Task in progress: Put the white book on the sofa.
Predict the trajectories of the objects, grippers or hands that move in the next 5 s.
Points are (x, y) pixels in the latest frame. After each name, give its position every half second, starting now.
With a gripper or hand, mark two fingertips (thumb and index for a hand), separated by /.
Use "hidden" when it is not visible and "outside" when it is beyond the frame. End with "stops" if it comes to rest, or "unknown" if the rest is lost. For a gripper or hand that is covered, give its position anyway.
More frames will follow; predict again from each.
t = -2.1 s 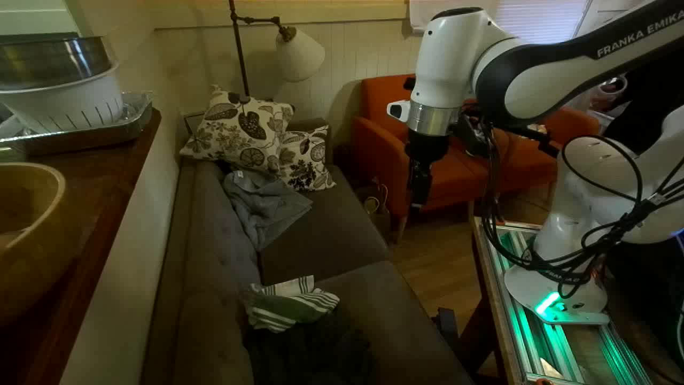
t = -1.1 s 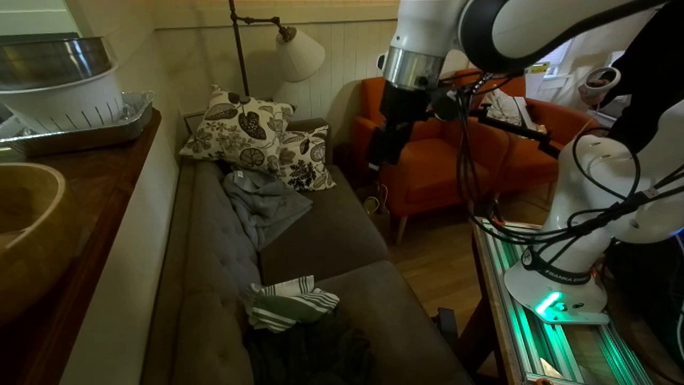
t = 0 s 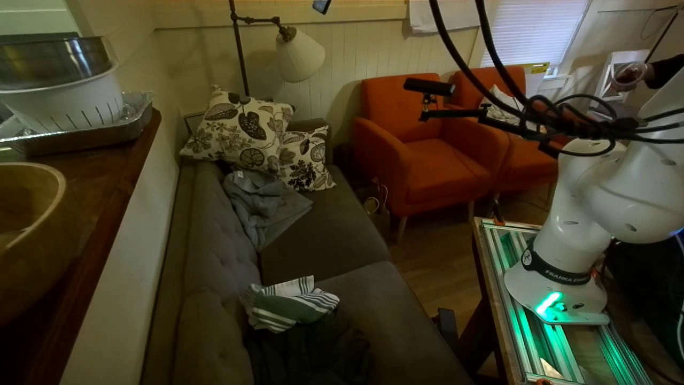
human hand: (629, 73)/(617, 81) (638, 86)/(624, 95) outside outside outside outside outside outside outside (640, 77)/(628, 87) (639, 81)/(627, 91)
gripper: (316, 9)/outside (295, 3)/outside outside outside outside outside outside outside (16, 133)/outside outside outside

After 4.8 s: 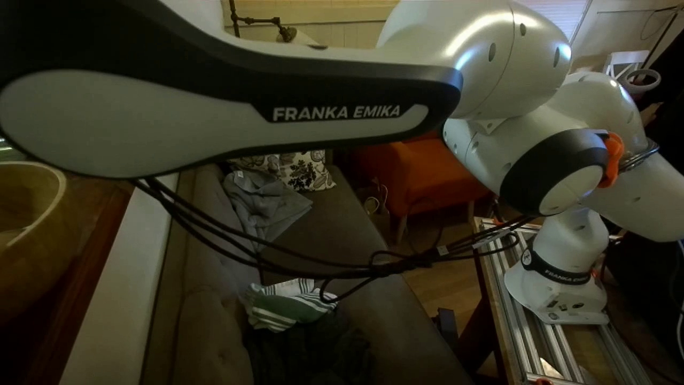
human hand: (640, 80)/(628, 90) (638, 83)/(625, 93) (636, 86)/(622, 96) (639, 87)/(624, 97) (640, 89)/(623, 99) (638, 94)/(620, 103) (639, 93)/(621, 103) (642, 76)/(624, 85) (646, 53)/(627, 64) (653, 35)/(634, 47) (656, 24)/(637, 37)
gripper: outside outside outside outside outside outside (3, 207)/outside outside outside outside outside

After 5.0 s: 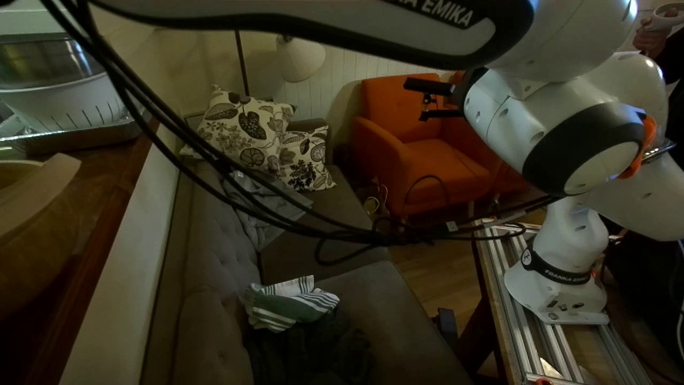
white book: (24, 207) (24, 207) (24, 207) (24, 207) (24, 207) (24, 207) (24, 207) (24, 207) (24, 207) (17, 211) (11, 214)
human hand: (656, 24)/(637, 37) outside outside outside outside outside (659, 81)/(649, 92) (659, 88)/(643, 97) (659, 90)/(641, 98) (657, 82)/(638, 90) (658, 58)/(638, 68)
gripper: outside outside outside outside outside/(60, 120) (5, 101)/(101, 144) outside/(98, 168) outside/(78, 202) outside/(63, 215) outside/(37, 216) outside

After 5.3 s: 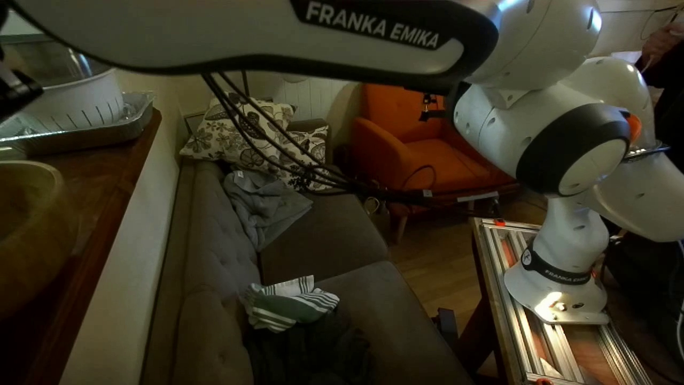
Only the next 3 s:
white book: hidden (45, 19) (126, 34) (237, 77) (262, 97) (251, 110) (238, 127)
gripper: outside outside outside (251, 18)/(253, 37) (260, 42)/(261, 60) (213, 50)/(213, 68) (215, 75)/(214, 90)

